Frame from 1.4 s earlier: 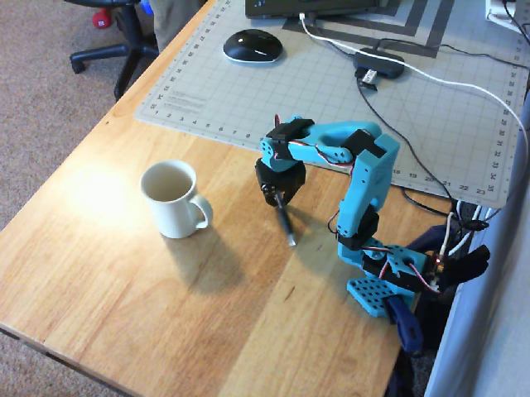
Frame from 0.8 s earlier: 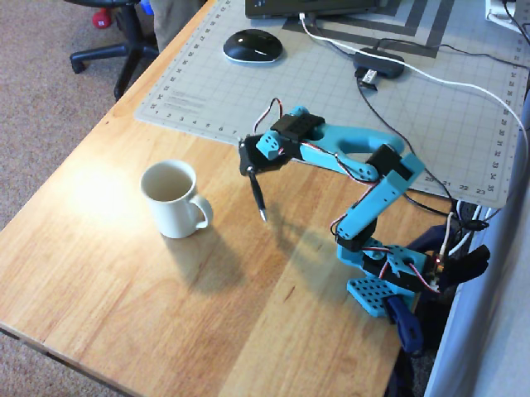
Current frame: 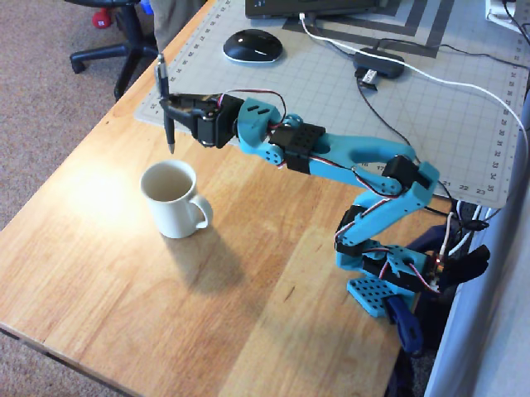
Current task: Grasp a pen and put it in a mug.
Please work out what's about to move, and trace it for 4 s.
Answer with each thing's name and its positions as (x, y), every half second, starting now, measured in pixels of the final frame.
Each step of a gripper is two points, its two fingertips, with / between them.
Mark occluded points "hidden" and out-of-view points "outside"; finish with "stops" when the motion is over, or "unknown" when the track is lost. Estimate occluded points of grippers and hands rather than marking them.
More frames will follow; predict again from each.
black pen: (166, 105) (151, 146) (152, 182) (157, 188) stops
gripper: (164, 97)/(163, 97) (147, 146)/(146, 147) (144, 175)/(143, 178) (140, 155)/(135, 167) (166, 159)/(164, 159) (222, 197)/(222, 197) (280, 239)/(280, 239) (288, 252)/(288, 252) (287, 258)/(287, 258)

